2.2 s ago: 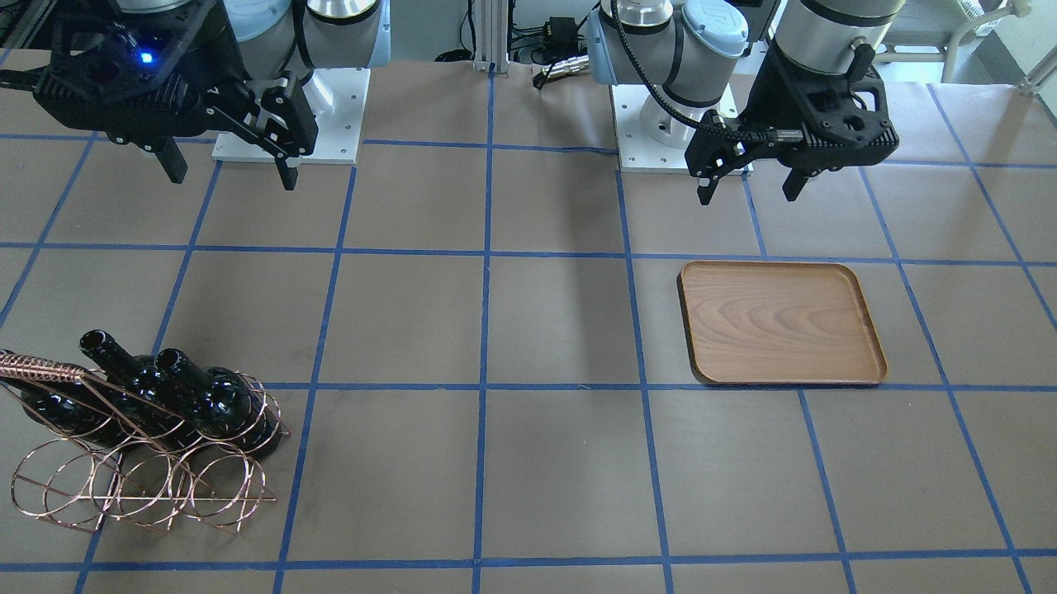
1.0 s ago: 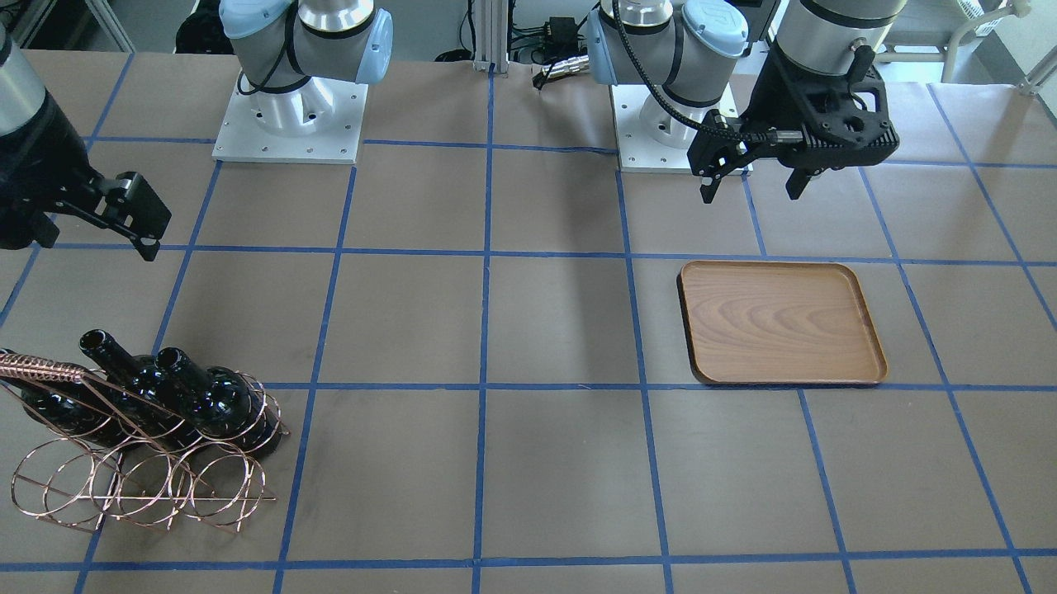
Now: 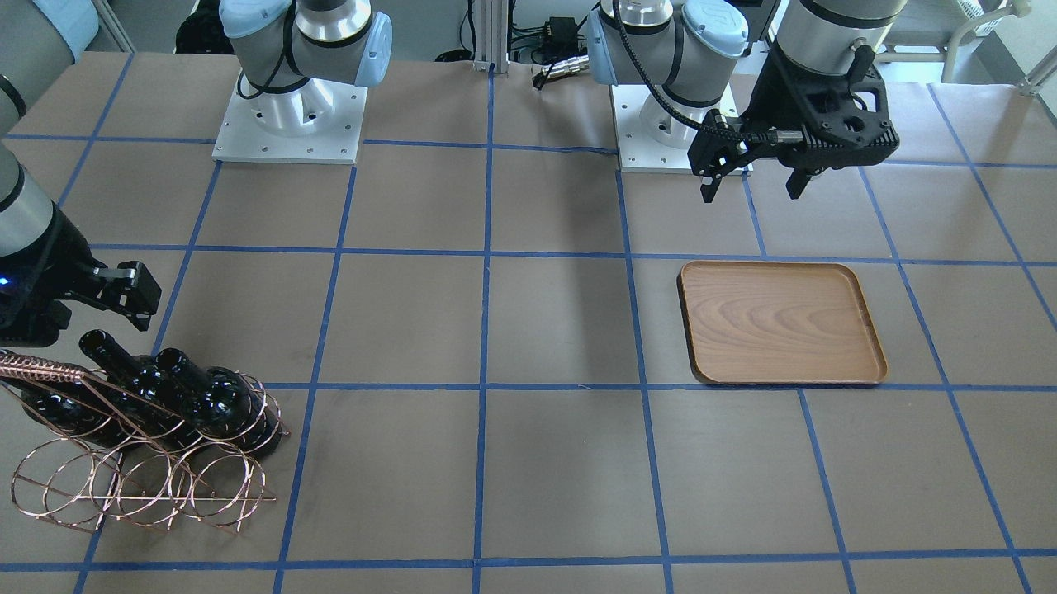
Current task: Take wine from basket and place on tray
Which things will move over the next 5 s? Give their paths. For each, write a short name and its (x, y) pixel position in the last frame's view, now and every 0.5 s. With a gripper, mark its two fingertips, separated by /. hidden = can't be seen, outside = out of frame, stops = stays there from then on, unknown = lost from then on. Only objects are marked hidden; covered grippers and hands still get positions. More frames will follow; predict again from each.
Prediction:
dark wine bottle: (149, 393) (149, 393) (149, 393) (149, 393) (157, 362) (179, 289) (252, 250) (382, 250) (512, 249) (522, 248) (524, 248)
robot's left gripper: (787, 194)/(709, 198) (786, 194)/(708, 198) (786, 195)/(708, 198) (787, 195)/(709, 198) (787, 194)/(709, 198) (787, 194)/(709, 198) (787, 194)/(709, 198) (790, 195)/(712, 199) (830, 199)/(756, 208) (837, 200)/(763, 211) (830, 192)/(757, 202)
robot's right gripper: (139, 324)/(64, 322) (141, 342)/(65, 344) (136, 353)/(76, 356) (125, 355)/(93, 356) (87, 340)/(51, 341) (61, 230)/(21, 228) (292, 181)/(261, 174) (489, 197)/(463, 189) (523, 207)/(500, 199) (535, 210)/(514, 202) (537, 211)/(514, 202)

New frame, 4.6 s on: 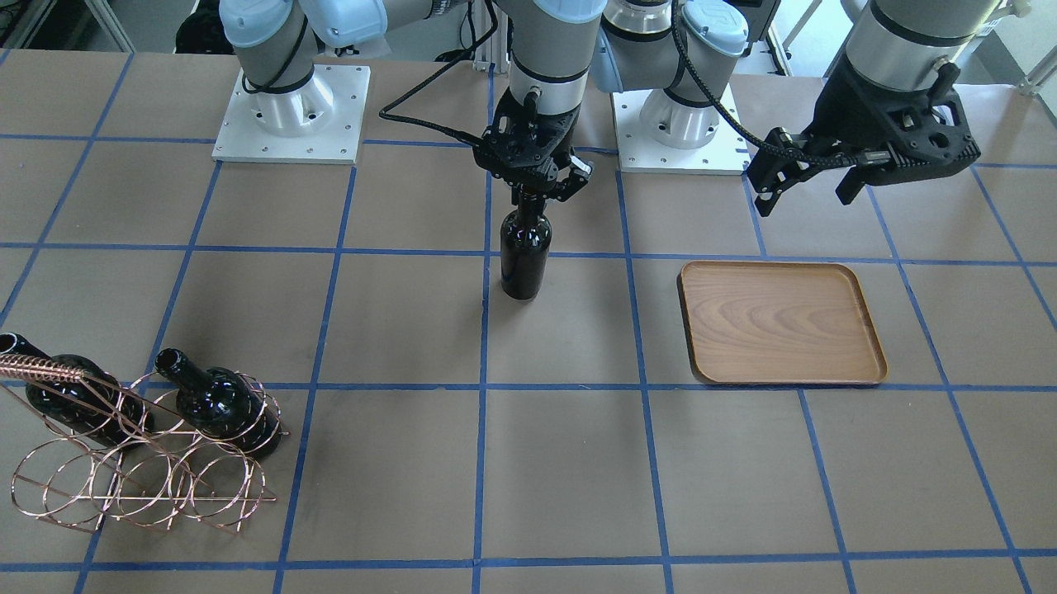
dark wine bottle: (524, 248) (524, 248) (524, 248) (524, 248) (524, 248) (524, 248) (524, 248) (524, 248) (523, 248) (522, 248) (558, 256)
robot's left gripper: (837, 200)/(763, 211) (829, 192)/(756, 202) (826, 194)/(754, 204) (807, 194)/(734, 202) (709, 186)/(634, 183) (628, 185)/(554, 177) (578, 206)/(510, 196) (558, 208)/(499, 198) (550, 205)/(501, 196) (535, 205)/(512, 201) (552, 197)/(528, 194)
robot's right gripper: (536, 210)/(514, 202) (538, 211)/(514, 202) (547, 218)/(478, 203) (350, 189)/(263, 177) (245, 146)/(152, 129) (261, 188)/(167, 178) (290, 195)/(194, 192) (298, 195)/(202, 197) (316, 186)/(225, 192) stops

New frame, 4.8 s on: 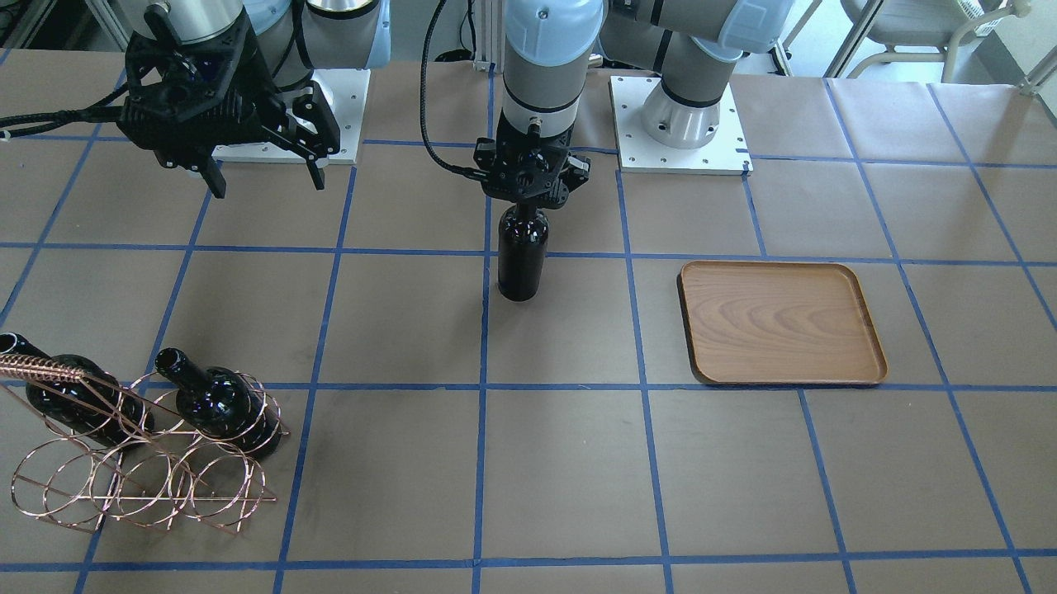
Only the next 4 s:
dark wine bottle: (522, 248) (627, 272) (718, 290) (783, 294) (820, 297) stops
robot's left gripper: (538, 202)/(516, 198) (614, 207)/(589, 205) (790, 232)/(762, 232) (881, 239)/(855, 238) (867, 253)/(844, 252) (867, 258)/(844, 257) (887, 258)/(838, 255) (903, 244)/(835, 250) (845, 231)/(768, 236)

